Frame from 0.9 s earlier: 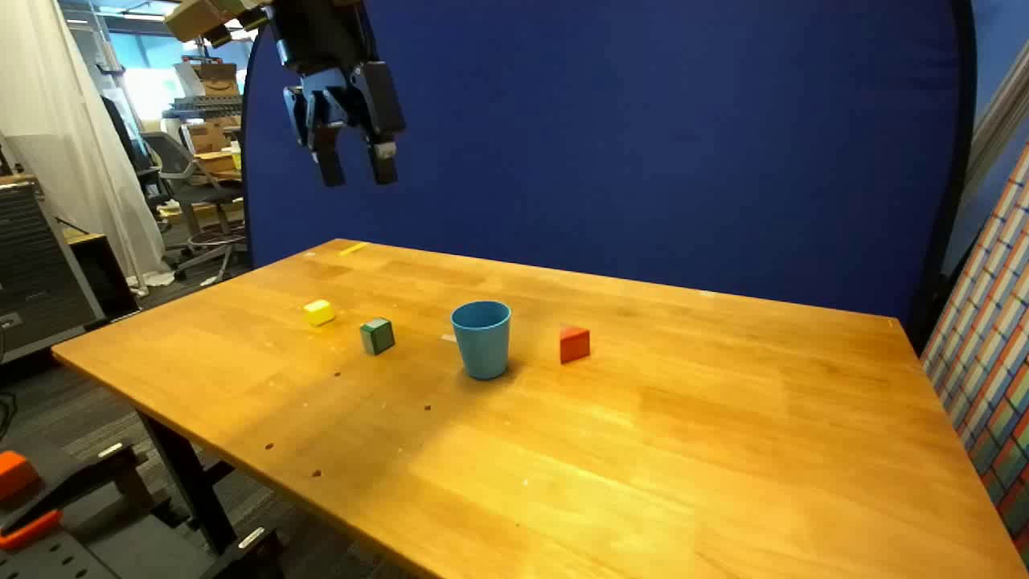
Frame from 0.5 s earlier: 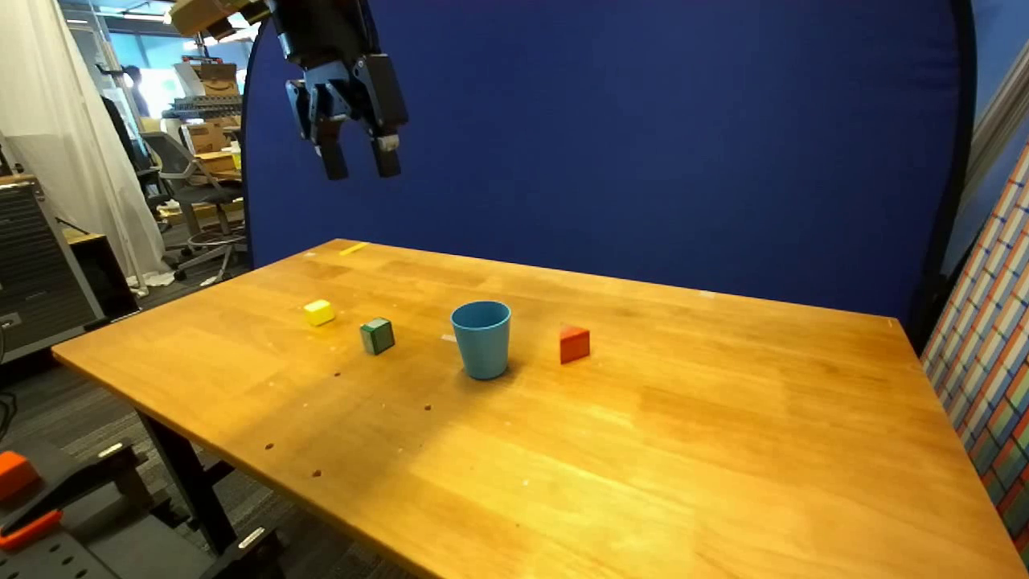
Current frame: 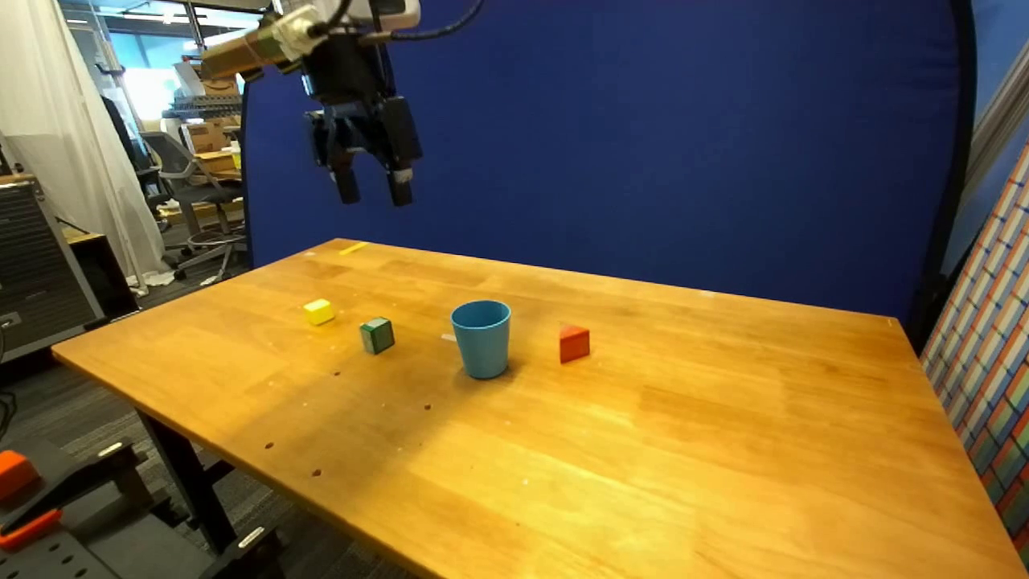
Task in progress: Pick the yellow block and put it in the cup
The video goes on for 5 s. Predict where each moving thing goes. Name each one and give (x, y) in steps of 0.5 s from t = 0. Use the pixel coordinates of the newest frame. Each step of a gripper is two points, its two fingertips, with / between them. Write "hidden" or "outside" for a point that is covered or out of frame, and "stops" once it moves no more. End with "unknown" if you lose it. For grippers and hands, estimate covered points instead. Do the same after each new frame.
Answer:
yellow block: (318, 312) (318, 312) (318, 312) (318, 312) (318, 312) (314, 314) (310, 315) (366, 302) (457, 274) (493, 269) (484, 315)
gripper: (404, 206)/(355, 205) (399, 301)/(351, 291) (393, 309)/(349, 304) (389, 308)/(346, 303) (373, 316)/(331, 309) (345, 323)/(304, 314) (319, 328)/(298, 324) (376, 310)/(359, 307) (467, 282)/(450, 281) (500, 275)/(483, 273) (497, 314)/(475, 307)

